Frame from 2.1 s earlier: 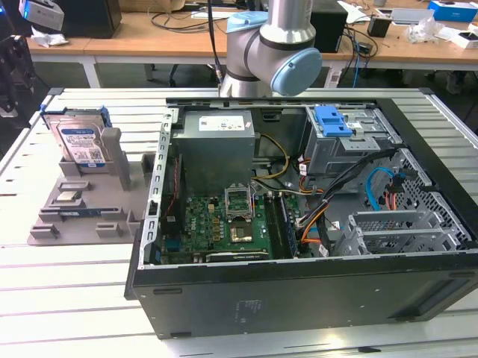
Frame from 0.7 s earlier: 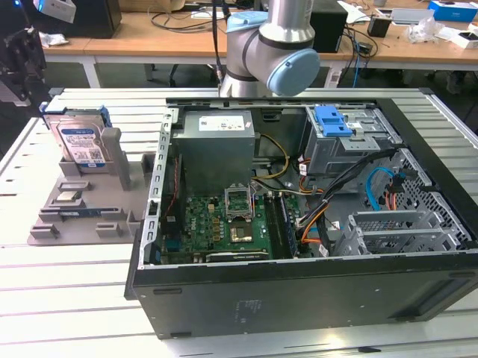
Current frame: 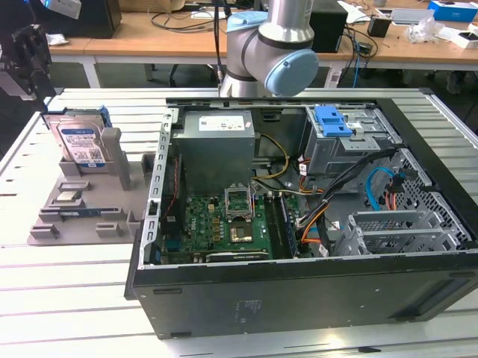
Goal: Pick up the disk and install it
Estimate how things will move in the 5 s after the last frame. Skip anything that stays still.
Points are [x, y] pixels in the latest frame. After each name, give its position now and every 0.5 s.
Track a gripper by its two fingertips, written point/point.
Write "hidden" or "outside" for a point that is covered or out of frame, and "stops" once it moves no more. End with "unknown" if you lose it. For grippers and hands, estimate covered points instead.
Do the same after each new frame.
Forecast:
gripper: [49, 97]/[41, 111] [51, 95]/[43, 109] [60, 95]/[53, 108] [62, 95]/[55, 108] [63, 96]/[56, 109] [64, 99]/[58, 112] [65, 103]/[59, 116] [65, 106]/[59, 119] [66, 109]/[60, 122] stops

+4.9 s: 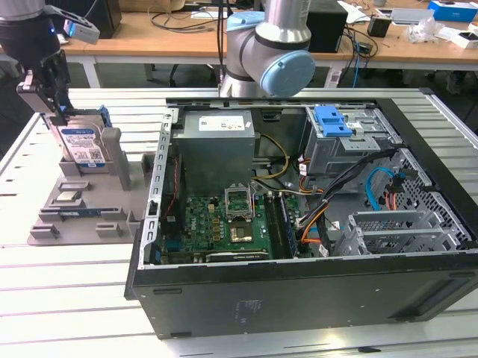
gripper: [67, 112]/[61, 125] [68, 113]/[62, 126] [68, 114]/[62, 127] [68, 115]/[63, 128] [69, 116]/[63, 129] [69, 117]/[64, 130] [70, 118]/[64, 131] [70, 119]/[65, 132] stops

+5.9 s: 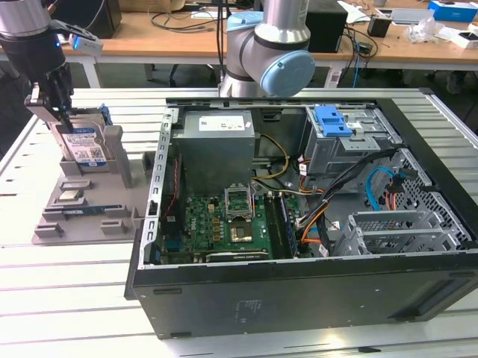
hard disk in blue caddy: [83, 139] [83, 139] [83, 139] [83, 138] [81, 134] [79, 129] [78, 124] [77, 119] [75, 114] [73, 108] [72, 102]
gripper: [71, 123]/[67, 132] [71, 123]/[67, 132] [71, 123]/[67, 132] [71, 123]/[67, 132] [69, 119]/[65, 129] [67, 111]/[63, 120] [65, 106]/[61, 115] [63, 100]/[59, 108] [61, 95]/[57, 104] [59, 88]/[54, 97] [56, 80]/[51, 89]

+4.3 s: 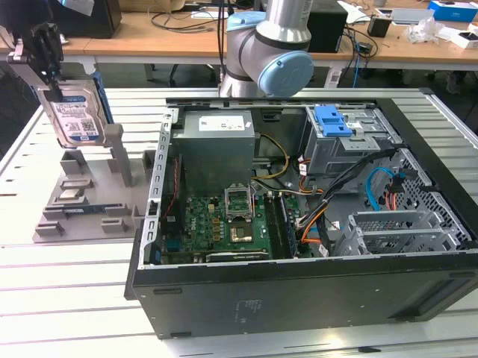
hard disk in blue caddy: [74, 110] [73, 104] [71, 99] [69, 93] [68, 88] [66, 82] [64, 77] [62, 71] [61, 66] [59, 60] [57, 54]
gripper: [60, 90]/[55, 99] [57, 84]/[53, 92] [54, 77]/[50, 85] [52, 71]/[47, 79] [50, 66]/[45, 74] [48, 61]/[43, 69] [45, 54]/[40, 62] [43, 48]/[37, 56] [41, 43]/[35, 51] [38, 37]/[32, 45] [35, 30]/[29, 37]

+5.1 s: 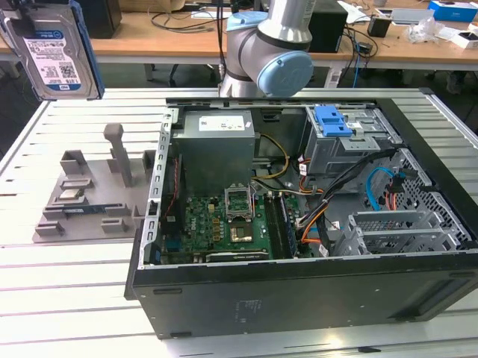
hard disk in blue caddy: [57, 52] [55, 46] [52, 39] [50, 33] [48, 27] [46, 21] [45, 14] [43, 9] [43, 7] [43, 7] [52, 7]
gripper: [34, 28]/[28, 36] [32, 22]/[25, 29] [29, 14]/[22, 21] [26, 7]/[18, 14] outside/[15, 6] outside outside outside outside outside outside

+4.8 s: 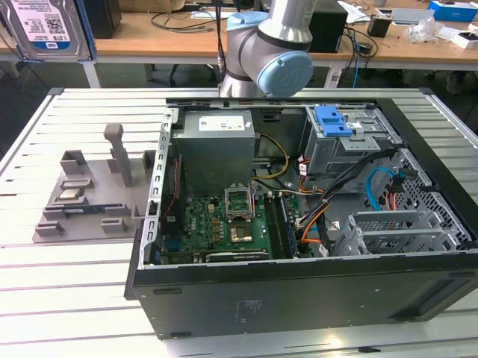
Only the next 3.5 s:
hard disk in blue caddy: [46, 7] [61, 7] [78, 7] [98, 7] [118, 7] [135, 7] [150, 7] [166, 7]

